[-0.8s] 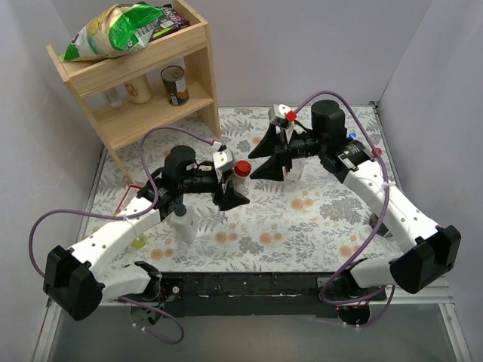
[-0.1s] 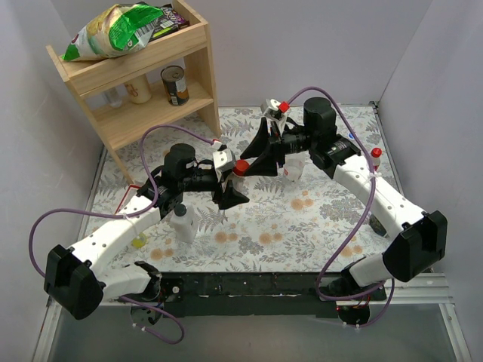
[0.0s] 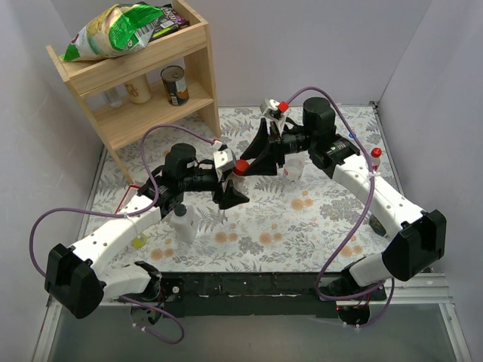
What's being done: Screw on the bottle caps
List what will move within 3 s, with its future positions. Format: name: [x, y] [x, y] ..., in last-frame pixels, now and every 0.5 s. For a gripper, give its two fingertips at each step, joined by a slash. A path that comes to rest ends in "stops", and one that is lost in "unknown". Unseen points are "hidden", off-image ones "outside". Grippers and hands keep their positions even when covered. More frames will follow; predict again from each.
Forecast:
clear bottle with red cap: [238, 176] [237, 171] [245, 174] [256, 188] [256, 192] stops
robot's left gripper: [245, 181]/[250, 199] [245, 179]/[250, 196] [231, 161]/[249, 182] [202, 164]/[224, 183] [195, 168]/[216, 187] stops
robot's right gripper: [242, 171]/[240, 157] [238, 165]/[237, 158] [244, 154]/[246, 145] [254, 180]/[256, 172] [255, 184]/[257, 176] [255, 186]/[258, 171] [254, 177]/[261, 158]

